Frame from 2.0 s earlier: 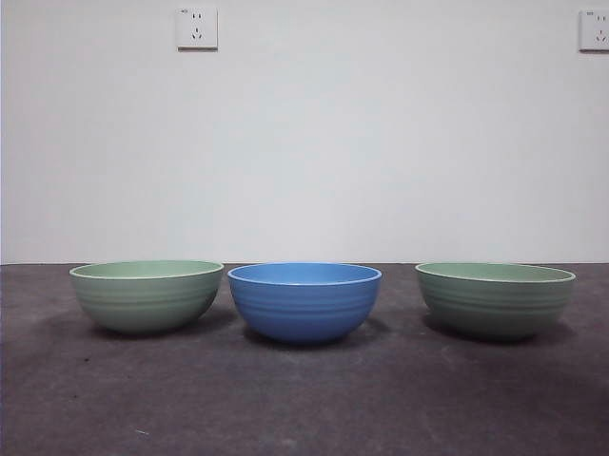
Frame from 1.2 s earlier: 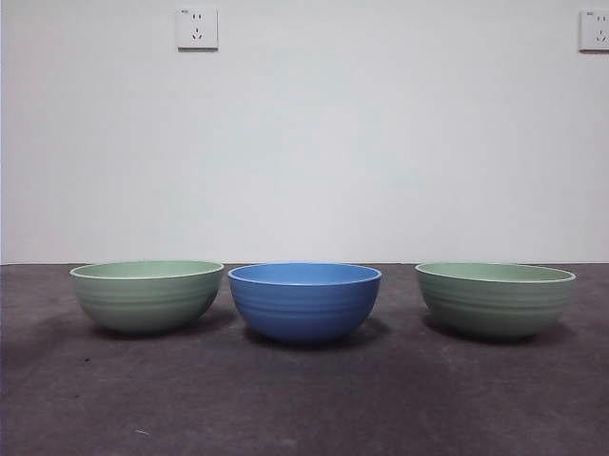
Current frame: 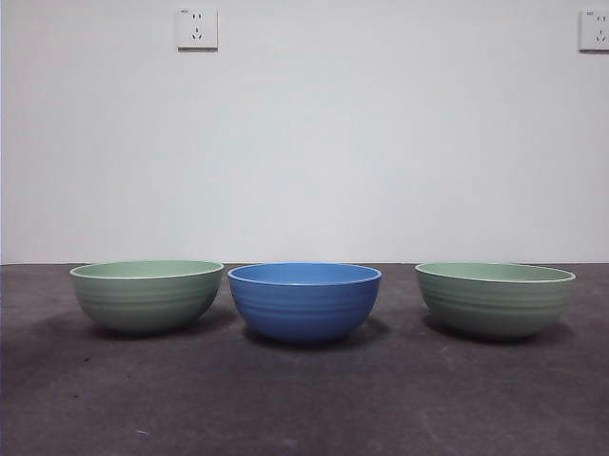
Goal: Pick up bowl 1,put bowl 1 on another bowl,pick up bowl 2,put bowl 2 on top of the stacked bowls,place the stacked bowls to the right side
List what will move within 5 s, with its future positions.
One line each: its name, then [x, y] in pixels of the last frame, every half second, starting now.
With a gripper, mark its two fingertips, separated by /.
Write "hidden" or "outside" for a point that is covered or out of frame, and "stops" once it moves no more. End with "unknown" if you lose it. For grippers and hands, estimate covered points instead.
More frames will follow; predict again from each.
green bowl: [495, 300] [495, 300] [495, 300] [495, 300] [495, 300] [489, 296] [465, 220] [351, 194] [312, 268] [304, 282] [303, 285]
right gripper: outside outside [559, 126]/[607, 144] [524, 195]/[607, 215] [521, 272]/[591, 288] [545, 281]/[553, 283] [521, 206]/[529, 209] [404, 183]/[412, 186] [364, 251]/[376, 254] [347, 252]/[381, 257] [388, 75]/[427, 90]

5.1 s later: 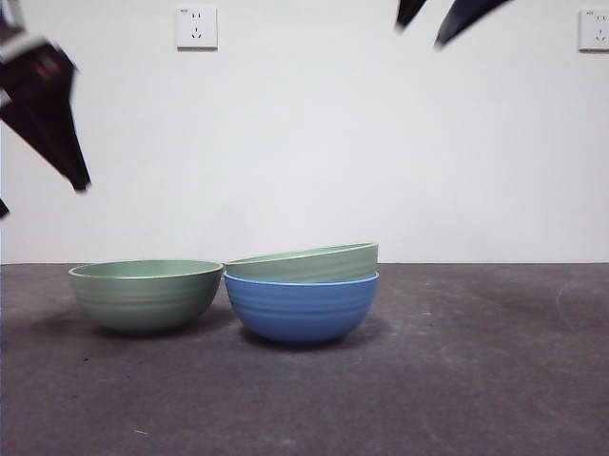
green bowl: [147, 296] [147, 296] [148, 294] [184, 235] [264, 186] [302, 245] [300, 270] [300, 270] [300, 270] [303, 269] [306, 267]
left gripper: [6, 215]/[84, 190] [41, 288]/[121, 278] [79, 283]/[106, 277] [123, 225]/[131, 222] [202, 173]/[210, 170] [238, 228]/[256, 224] [227, 236]/[269, 228] [210, 77]/[251, 58] outside outside outside
right gripper: [400, 28]/[439, 47] outside outside outside outside outside outside [431, 13]/[495, 26] [329, 214]/[403, 233] [348, 268]/[395, 284] [365, 272]/[382, 280]

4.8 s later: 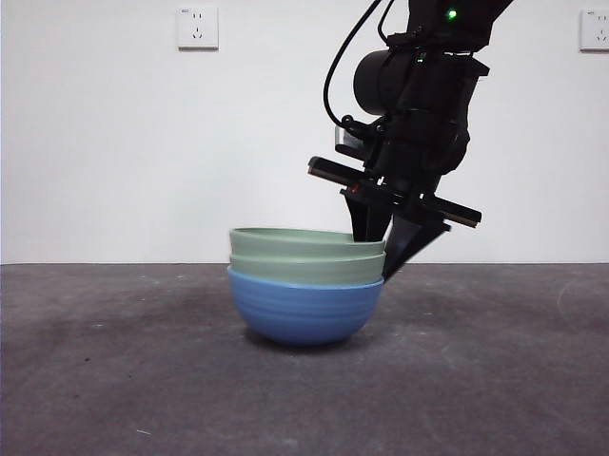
green bowl: [306, 287] [331, 277] [446, 241] [470, 267] [478, 275] stops
green bowl: [306, 268] [331, 257] [445, 225] [469, 251] [477, 259] stops
blue bowl: [305, 304] [331, 294] [446, 258] [470, 283] [478, 290] stops
right gripper: [364, 272]/[383, 283] [389, 262]/[405, 268] [498, 227]/[513, 233] [521, 252]/[539, 259] [513, 241]/[553, 252] [533, 160]/[587, 177] outside outside outside outside outside

